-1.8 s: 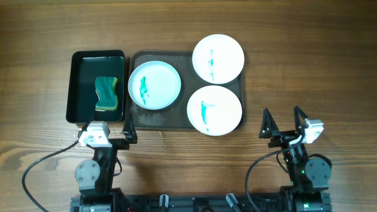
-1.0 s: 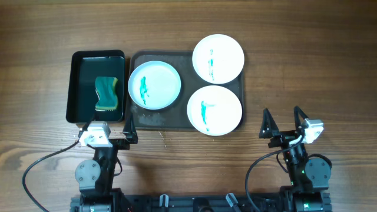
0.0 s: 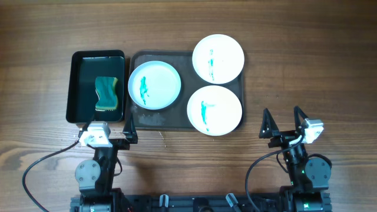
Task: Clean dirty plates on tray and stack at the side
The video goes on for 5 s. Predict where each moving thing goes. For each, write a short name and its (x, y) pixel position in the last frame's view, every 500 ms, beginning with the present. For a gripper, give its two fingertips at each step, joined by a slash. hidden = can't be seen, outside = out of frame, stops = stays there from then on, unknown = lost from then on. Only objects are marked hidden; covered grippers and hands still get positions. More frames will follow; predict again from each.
robot's left gripper: (98, 113)/(129, 113) (98, 113)/(129, 113) (98, 113)/(129, 113) (98, 113)/(129, 113) (97, 112)/(128, 112) (90, 106)/(123, 105) (89, 104)/(122, 101) (104, 94)/(134, 90) (91, 76)/(119, 67) (83, 79)/(110, 69) (83, 83)/(109, 73)
robot's right gripper: (266, 110)/(294, 107) (266, 110)/(294, 107) (266, 110)/(294, 107) (266, 110)/(294, 107) (265, 110)/(293, 107) (262, 111)/(292, 104) (265, 98)/(297, 91) (255, 85)/(279, 83) (199, 67)/(214, 66) (176, 78)/(184, 79) (178, 82)/(178, 82)

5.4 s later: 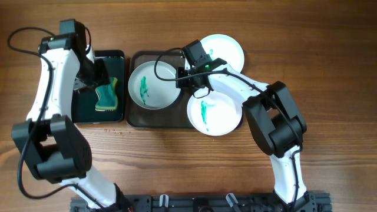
green and yellow sponge: (107, 94) (107, 94) (106, 94) (106, 95) (105, 92) (123, 80) (148, 82) (155, 92) (157, 94) (156, 88) (168, 80)
light blue plate: (154, 85) (154, 85) (154, 85) (154, 85) (154, 87) (159, 88) (163, 88) (163, 89) (164, 88) (164, 85) (164, 84)
robot's left gripper: (94, 89)/(107, 84) (106, 93)/(114, 90) (102, 93)/(116, 90) (100, 95)/(114, 92) (108, 99)/(108, 99) (123, 73)/(123, 73) (152, 85)/(152, 85) (166, 91)/(166, 91) (148, 95)/(148, 95) (161, 84)/(161, 84) (169, 85)/(169, 85)
robot's right gripper: (178, 83)/(178, 83) (178, 83)/(178, 83) (178, 83)/(178, 83) (177, 83)/(178, 83) (177, 84)/(178, 84) (186, 86)/(186, 86) (186, 86)/(187, 86) (188, 86)/(188, 86) (185, 87)/(186, 87) (189, 84)/(189, 84) (189, 85)/(189, 85)

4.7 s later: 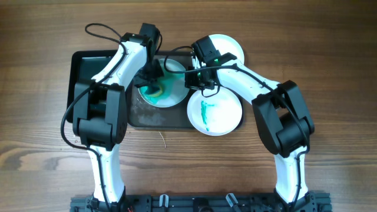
green and yellow sponge: (154, 85) (177, 77) (153, 88) (162, 79) (119, 69) (117, 67) (116, 67) (116, 67) (117, 66) (118, 66) (132, 65)
light blue plate: (164, 83) (165, 84) (162, 88) (163, 87) (160, 89) (168, 69) (171, 56) (166, 68) (156, 92) (155, 95) (160, 88)
robot's left gripper: (150, 84)/(150, 84) (176, 77)/(176, 77) (148, 92)/(148, 92) (161, 79)/(161, 79) (118, 65)/(118, 65) (114, 62)/(114, 62) (114, 62)/(114, 62) (114, 62)/(114, 62) (114, 62)/(114, 62) (116, 61)/(116, 61) (128, 60)/(128, 60)
robot's right gripper: (188, 85)/(188, 85) (189, 85)/(189, 85) (186, 86)/(187, 86) (188, 87)/(188, 87) (185, 84)/(186, 84) (196, 70)/(196, 70) (189, 50)/(189, 50) (189, 62)/(189, 62) (172, 92)/(182, 91) (172, 85)/(175, 84) (187, 85)/(187, 85)

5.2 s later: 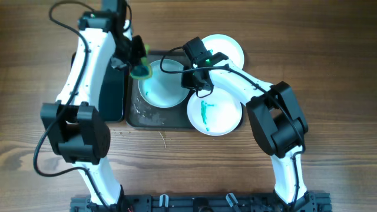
green and yellow sponge: (141, 65) (145, 73) (149, 80) (140, 78) (124, 68) (117, 71) (115, 74) (115, 77) (120, 77) (126, 76) (133, 75)
light blue plate: (164, 83) (165, 82) (166, 81) (166, 81) (166, 83) (165, 65) (173, 60) (182, 61) (210, 69) (242, 79) (274, 90)
robot's left gripper: (140, 63)/(140, 63) (154, 86)/(154, 86) (157, 82)/(157, 82) (160, 84)/(160, 84) (128, 61)/(128, 61) (111, 70)/(111, 70) (111, 70)/(111, 70) (112, 75)/(112, 75) (125, 76)/(125, 76) (131, 75)/(131, 75) (131, 74)/(131, 74)
robot's right gripper: (189, 85)/(190, 85) (190, 84)/(190, 84) (192, 83)/(192, 83) (191, 82)/(191, 82) (190, 84)/(190, 84) (189, 62)/(189, 62) (190, 57)/(190, 57) (201, 62)/(201, 62) (298, 64)/(298, 65) (297, 96)/(297, 97) (289, 96)/(298, 102)

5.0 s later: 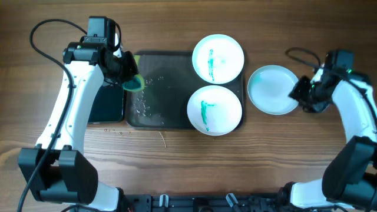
green and yellow sponge: (133, 75) (133, 75) (133, 75) (133, 75) (133, 75) (137, 78) (154, 88) (158, 97) (173, 100) (151, 102) (157, 101)
white plate: (214, 110) (214, 110) (213, 110) (201, 107) (178, 102) (171, 98) (168, 96) (171, 94) (167, 97) (166, 102) (165, 98)
robot's left gripper: (131, 74)/(131, 74) (131, 74)/(131, 74) (131, 74)/(131, 74) (131, 74)/(131, 74) (131, 74)/(131, 74) (132, 78)/(132, 78) (153, 87)/(153, 87) (159, 97)/(159, 97) (175, 100)/(176, 100) (149, 104)/(149, 104) (153, 99)/(153, 99)
robot's right gripper: (289, 96)/(298, 102) (243, 109)/(252, 110) (237, 114)/(245, 114) (226, 114)/(227, 114) (199, 103)/(199, 103) (195, 96)/(198, 96) (194, 98)/(194, 98) (194, 89)/(195, 89) (190, 91)/(190, 91) (188, 94)/(188, 94) (188, 96)/(188, 96)

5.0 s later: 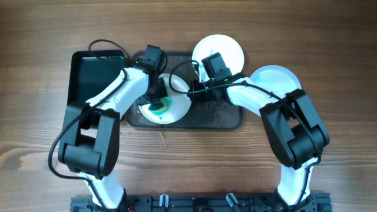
green and yellow sponge: (157, 101) (164, 100) (171, 100) (165, 94) (139, 77) (141, 75) (141, 74) (141, 74) (141, 74) (143, 78) (152, 94)
white plate: (165, 98) (165, 99) (164, 100) (170, 99) (185, 96) (197, 81) (196, 72) (186, 81) (175, 96) (170, 100) (173, 94)
robot's left gripper: (153, 99)/(153, 99) (176, 102)/(176, 102) (149, 106)/(149, 106) (161, 95)/(161, 95) (131, 72)/(131, 72) (141, 73)/(141, 73) (141, 72)/(141, 72) (141, 72)/(141, 72) (141, 72)/(141, 72) (141, 72)/(141, 72) (158, 95)/(158, 95)
robot's right gripper: (188, 96)/(188, 96) (188, 96)/(188, 96) (188, 97)/(188, 97) (189, 98)/(189, 98) (209, 99)/(209, 99) (225, 84)/(225, 84) (222, 75)/(222, 75) (206, 98)/(206, 98) (192, 92)/(202, 92) (192, 96)/(193, 96) (198, 100)/(198, 100)

